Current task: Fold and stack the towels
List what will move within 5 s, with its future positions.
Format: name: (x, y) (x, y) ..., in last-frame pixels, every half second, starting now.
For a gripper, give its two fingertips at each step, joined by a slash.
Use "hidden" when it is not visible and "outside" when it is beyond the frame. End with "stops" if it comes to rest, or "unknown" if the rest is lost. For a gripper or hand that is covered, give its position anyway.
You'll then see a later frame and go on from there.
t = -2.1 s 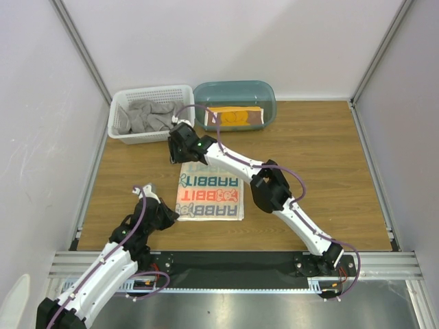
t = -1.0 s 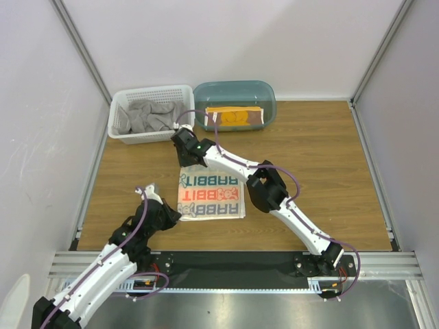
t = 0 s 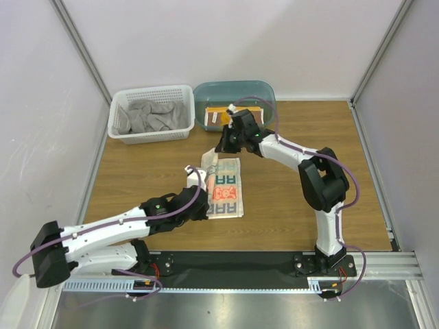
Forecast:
cream towel with RABBIT lettering: (222, 186) (225, 187) (227, 188) (228, 190) stops
robot's left gripper: (208, 206)/(208, 206) (231, 211)/(231, 211) (237, 214)/(237, 214) (240, 212)/(240, 212) (242, 214)/(247, 216) (219, 183)/(235, 185) (211, 192)/(224, 189) (212, 190)/(226, 186) (215, 175)/(229, 173) (226, 157)/(232, 156) (223, 172)/(223, 172)
robot's right gripper: (217, 150)/(217, 150) (236, 152)/(236, 152) (238, 157)/(238, 157) (240, 158)/(240, 158) (242, 160)/(242, 160) (242, 149)/(249, 150) (242, 170)/(243, 170) (243, 182)/(244, 182) (247, 183)/(247, 183) (242, 184)/(242, 184) (245, 201)/(245, 201)

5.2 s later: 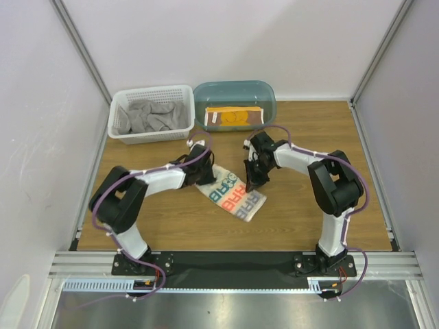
cream towel with RABBIT lettering: (230, 193) (230, 187) (230, 186) (231, 186) (233, 185) (232, 181) (234, 138) (237, 104) (237, 105) (236, 111) (236, 115)
robot's left gripper: (214, 180)/(215, 180) (198, 193)/(205, 193) (190, 200)/(208, 194) (197, 200)/(208, 193) (204, 192)/(204, 192) (202, 185)/(202, 185) (206, 137)/(206, 137) (209, 94)/(209, 94) (209, 106)/(209, 106) (209, 111)/(209, 111) (209, 117)/(209, 117)
robot's right gripper: (247, 191)/(247, 191) (239, 162)/(240, 162) (253, 168)/(268, 169) (253, 172)/(265, 173) (253, 173)/(261, 174) (257, 177)/(257, 177) (260, 131)/(260, 131) (267, 89)/(267, 89) (263, 103)/(263, 103) (262, 110)/(262, 110) (260, 113)/(262, 114)

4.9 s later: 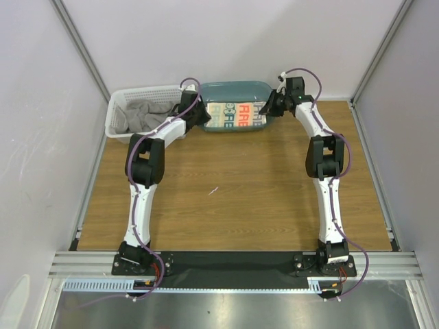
gray towel: (147, 117) (147, 117) (148, 117) (149, 117) (149, 116) (146, 101) (167, 104) (245, 159) (298, 145) (272, 195) (272, 195)
robot's left gripper: (209, 118)/(209, 118) (204, 101)/(214, 98) (144, 83)/(161, 76) (138, 118)/(154, 110) (150, 116)/(150, 116) (133, 62)/(133, 62) (153, 71)/(153, 71) (252, 120)/(252, 120) (290, 115)/(290, 115) (214, 192)/(233, 189) (226, 201)/(243, 206)
robot's right gripper: (261, 113)/(261, 114) (257, 104)/(267, 107) (278, 71)/(292, 75) (281, 101)/(298, 107) (285, 97)/(301, 105) (287, 83)/(303, 92) (272, 106)/(289, 111) (294, 132)/(311, 141) (341, 122)/(364, 139) (306, 157)/(327, 169) (298, 174)/(314, 184)

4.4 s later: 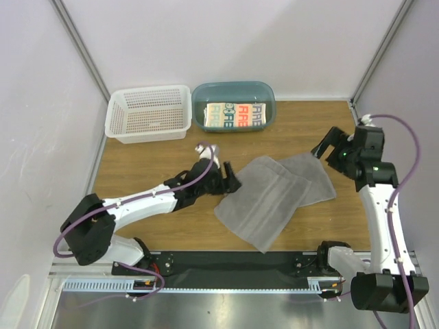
gray towel: (272, 195) (272, 195) (272, 195) (272, 195) (272, 195) (272, 195) (272, 195) (272, 194) (272, 193) (270, 180) (237, 182)
robot's left gripper: (224, 185)/(241, 183) (222, 195)/(240, 200) (256, 220)/(271, 231) (264, 244)/(274, 257) (262, 243)/(270, 253) (263, 248)/(263, 248) (259, 244)/(259, 244) (259, 243)/(259, 243) (258, 241)/(258, 241) (234, 208)/(234, 208) (163, 205)/(163, 205)
robot's right gripper: (313, 151)/(333, 164) (295, 175)/(313, 184) (300, 170)/(314, 178) (301, 170)/(314, 178) (301, 171)/(315, 179) (300, 172)/(314, 180) (298, 179)/(310, 186) (299, 179)/(308, 184) (304, 180)/(304, 180) (268, 127)/(268, 127) (186, 135)/(186, 135)

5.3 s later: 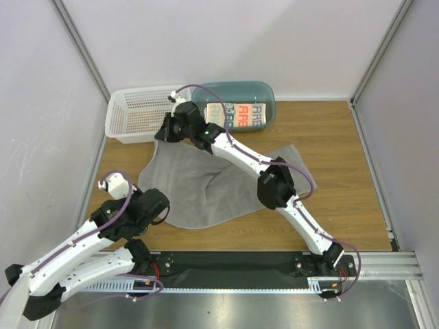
gray towel: (217, 183) (216, 187) (216, 188) (216, 188) (216, 188) (217, 188) (218, 189) (219, 191) stops
robot's left gripper: (145, 199)/(145, 199) (126, 209)/(145, 190) (150, 164)/(176, 154) (159, 157)/(177, 146) (160, 160)/(174, 149) (160, 166)/(170, 156) (158, 164)/(165, 154) (157, 161)/(162, 153) (153, 160)/(161, 150) (193, 137)/(212, 135) (219, 156)/(238, 159)
robot's right gripper: (157, 137)/(157, 137) (143, 139)/(158, 140) (212, 108)/(231, 112) (289, 160)/(309, 171) (297, 171)/(311, 180) (303, 181)/(306, 183) (310, 192)/(310, 192) (314, 211)/(314, 211) (312, 199)/(316, 203) (299, 161)/(314, 172) (303, 169)/(320, 181)

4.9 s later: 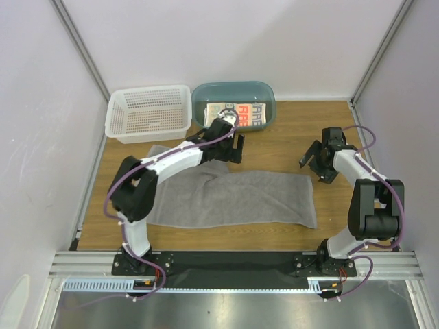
gray towel: (218, 193) (218, 192) (217, 192) (217, 188) (217, 188) (217, 188) (217, 188) (217, 188) (221, 186) (228, 182) (230, 182)
robot's left gripper: (221, 154)/(240, 158) (218, 162)/(236, 164) (225, 166)/(225, 166) (210, 148)/(210, 148) (204, 148)/(210, 147) (189, 148)/(210, 145) (176, 189)/(197, 183) (167, 198)/(186, 189) (161, 202)/(180, 191) (157, 204)/(176, 192) (145, 200)/(163, 184)
robot's right gripper: (302, 167)/(319, 179) (304, 176)/(320, 188) (309, 183)/(311, 184) (314, 184)/(314, 184) (304, 201)/(311, 207) (302, 160)/(315, 168) (294, 169)/(306, 175) (294, 174)/(294, 174) (307, 151)/(307, 151) (315, 142)/(316, 143) (304, 127)/(319, 133)

